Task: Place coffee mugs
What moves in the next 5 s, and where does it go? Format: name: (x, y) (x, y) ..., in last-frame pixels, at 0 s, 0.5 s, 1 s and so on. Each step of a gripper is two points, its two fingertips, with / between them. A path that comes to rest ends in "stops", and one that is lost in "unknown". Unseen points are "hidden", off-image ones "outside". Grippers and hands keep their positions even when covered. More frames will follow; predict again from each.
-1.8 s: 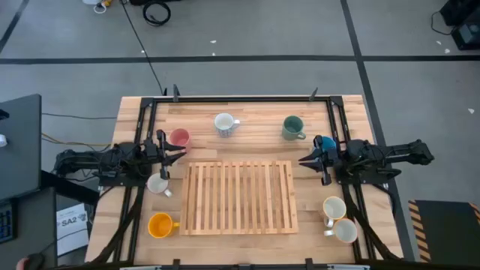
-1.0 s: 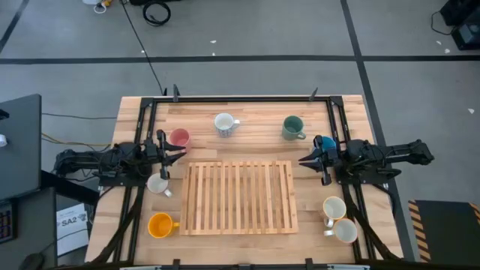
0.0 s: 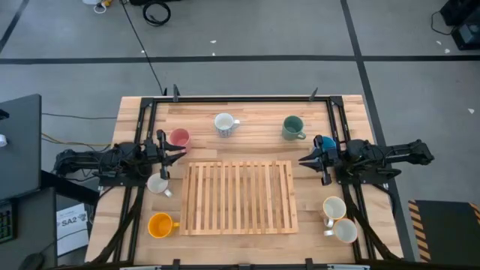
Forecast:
robot's right gripper: (299, 163)/(298, 160) (302, 158)/(302, 155) (314, 141)/(312, 136) (315, 131)/(314, 123) (308, 115)/(314, 109) (313, 125)/(321, 120) (321, 134)/(328, 128) (321, 135)/(327, 127) (322, 141)/(327, 133) (326, 146)/(329, 139) (327, 143)/(327, 142)

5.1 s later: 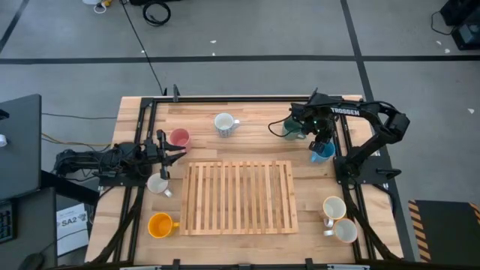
blue mug: (323, 151) (314, 146) (305, 141) (292, 135) (283, 142) (282, 162) (284, 168) stops
robot's right gripper: (327, 143)/(327, 143) (333, 143)/(333, 143) (317, 136)/(317, 136) (299, 123)/(299, 122) (290, 139)/(290, 138) (292, 157)/(292, 157) (295, 162)/(295, 162) stops

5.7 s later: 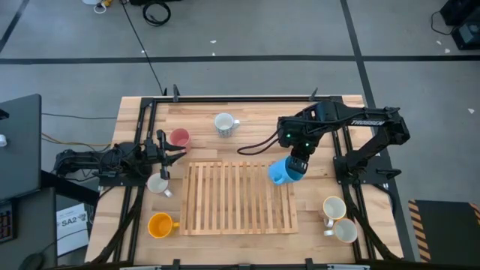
robot's right gripper: (294, 163)/(295, 163) (294, 163)/(294, 162) (288, 164)/(288, 162) (282, 164)/(283, 160) (277, 162)/(279, 156) (277, 158)/(279, 153) (274, 154)/(276, 148) (278, 122)/(279, 115) (294, 109)/(297, 104) (294, 113)/(296, 108) (296, 117)/(298, 112)

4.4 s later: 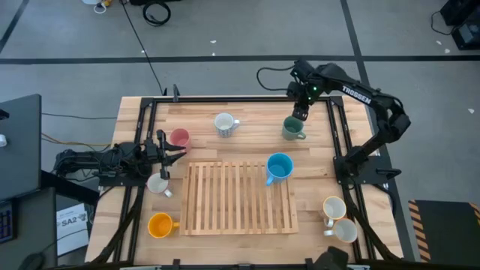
green mug: (293, 128) (293, 128) (293, 128) (294, 127) (295, 127) (295, 126) (293, 122) (283, 108) (277, 99) (275, 99) (273, 99)
robot's left gripper: (186, 149)/(187, 153) (186, 149)/(187, 153) (186, 149)/(187, 153) (186, 149)/(187, 153) (186, 149)/(187, 153) (186, 149)/(187, 153) (186, 148)/(186, 152) (177, 137)/(178, 140) (178, 126)/(180, 129) (200, 102)/(203, 105) (232, 83)/(235, 86)
robot's right gripper: (294, 112)/(296, 107) (296, 116)/(299, 110) (297, 122)/(300, 116) (298, 124)/(300, 119) (298, 122)/(299, 121) (298, 122)/(299, 121) (297, 114)/(297, 113) (289, 97)/(290, 97) (284, 92)/(285, 92) (285, 91)/(286, 91) (279, 92)/(279, 92)

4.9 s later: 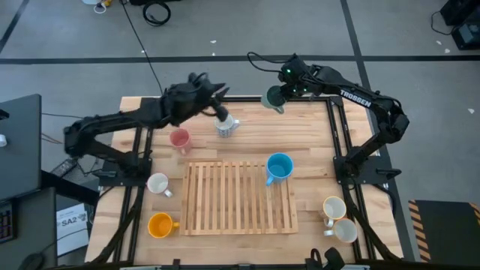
green mug: (274, 99) (269, 100) (263, 100) (259, 100) (255, 100) (253, 102) (251, 103) (249, 104) (247, 105) (246, 108) (253, 123)
robot's left gripper: (226, 84)/(229, 88) (245, 88)/(247, 91) (250, 94)/(252, 96) (254, 103)/(256, 106) (259, 119)/(259, 123) (255, 119)/(256, 123) (255, 119)/(256, 123) (256, 121)/(256, 123) (255, 121)/(255, 122) (254, 122)/(255, 123) (259, 139)/(259, 140)
robot's right gripper: (281, 93)/(281, 92) (274, 93)/(274, 93) (272, 94)/(273, 93) (267, 95)/(268, 94) (262, 98)/(262, 98) (259, 101)/(260, 101) (255, 104)/(256, 104) (254, 104)/(255, 104) (254, 102)/(255, 102) (254, 103)/(255, 103) (267, 86)/(268, 85)

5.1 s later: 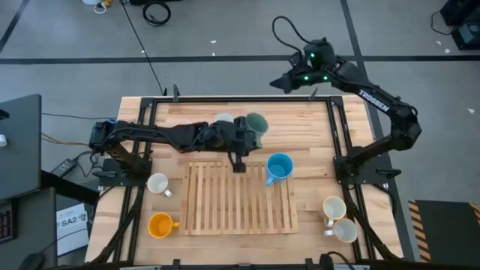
green mug: (255, 128) (248, 145) (228, 171) (237, 172) (244, 169) (247, 169) (248, 168) (249, 168) stops
robot's left gripper: (261, 147)/(261, 148) (252, 168)/(252, 168) (222, 194)/(221, 195) (231, 193)/(231, 193) (239, 187)/(239, 188) (241, 189)/(240, 191) (243, 188)/(240, 191) (245, 184)/(239, 192) (245, 181)/(239, 189) stops
robot's right gripper: (270, 84)/(271, 84) (274, 91)/(276, 89) (272, 94)/(273, 93) (267, 103)/(268, 101) (263, 108)/(264, 106) stops

